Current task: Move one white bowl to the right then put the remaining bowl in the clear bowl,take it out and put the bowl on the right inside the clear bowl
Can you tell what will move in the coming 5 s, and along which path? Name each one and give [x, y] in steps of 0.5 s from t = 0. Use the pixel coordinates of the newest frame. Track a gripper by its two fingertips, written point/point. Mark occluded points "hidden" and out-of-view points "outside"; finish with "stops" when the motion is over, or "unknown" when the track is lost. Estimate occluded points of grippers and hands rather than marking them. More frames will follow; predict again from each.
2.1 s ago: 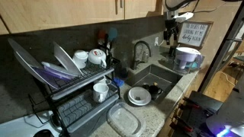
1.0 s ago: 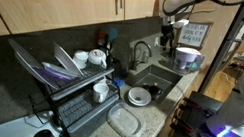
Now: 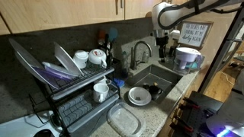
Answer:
gripper: [164, 57]/[163, 62] [164, 58]/[163, 63] [161, 66]/[161, 71] [159, 77]/[161, 83] [160, 79]/[162, 86] [157, 79]/[162, 87] [147, 85]/[155, 93] [141, 89]/[151, 95] [140, 93]/[150, 98] [140, 95]/[150, 100] [141, 95]/[150, 100]

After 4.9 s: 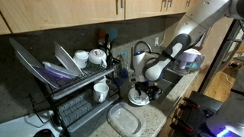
small white plastic bowl: [139, 96] [139, 96] [139, 95] [137, 93] [136, 93] [135, 95] [133, 100] [131, 104] [127, 111] [123, 119] [118, 128]
gripper: [141, 95]/[150, 100] [141, 96]/[150, 102] [142, 97]/[147, 100] [142, 96]/[144, 97] [141, 93]/[142, 94] [142, 94]/[143, 94] [141, 95]/[141, 96] [139, 101]/[140, 102] [135, 107]/[136, 108] [131, 114]/[132, 114] [128, 127]/[129, 127]

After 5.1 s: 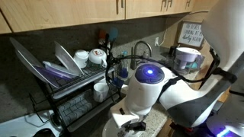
small white plastic bowl: [117, 131] [114, 135] [115, 135] [113, 135] [110, 135] [109, 135] [107, 135] [107, 135] [108, 135] [109, 135] [110, 135]
gripper: [126, 130]/[127, 130] outside outside [123, 135]/[124, 135] [117, 135]/[118, 135] outside outside outside [119, 134]/[120, 134] [121, 135]/[124, 135] outside/[132, 135]

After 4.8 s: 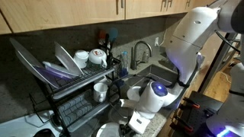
gripper: outside/[130, 135] outside outside [132, 135]/outside [140, 135]/outside [141, 135]/outside [136, 131]/outside [132, 110]/[142, 126] [138, 94]/[143, 109] [143, 90]/[146, 104] [146, 91]/[150, 104]

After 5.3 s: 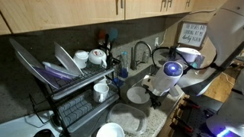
wide white bowl: [138, 95] [138, 95] [138, 95] [138, 95] [135, 95] [135, 98] [135, 96] [133, 96] [131, 100] [131, 107] [130, 112]
gripper: [146, 94]/[152, 106] [142, 95]/[148, 107] [139, 97]/[144, 108] [139, 102]/[141, 107] [139, 103]/[139, 104] [139, 107]/[140, 108] [139, 104]/[140, 106] [138, 104]/[138, 105] [138, 110]/[138, 111] [138, 118]/[139, 119] [138, 123]/[139, 124]

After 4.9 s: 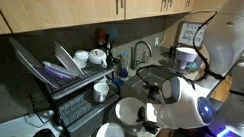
wide white bowl: [130, 112] [128, 115] [127, 114] [126, 114] [124, 114] [124, 113] [124, 113] [125, 113] [124, 112] [124, 111] [127, 106]
gripper: [138, 122]/[139, 123] [136, 125]/[137, 126] [134, 124]/[135, 126] [132, 123]/[133, 125] [131, 123]/[131, 124] [130, 122]/[131, 123] [129, 116]/[134, 124] [129, 116]/[134, 124] [130, 120]/[131, 122] [131, 119]/[132, 121] [134, 114]/[134, 115]

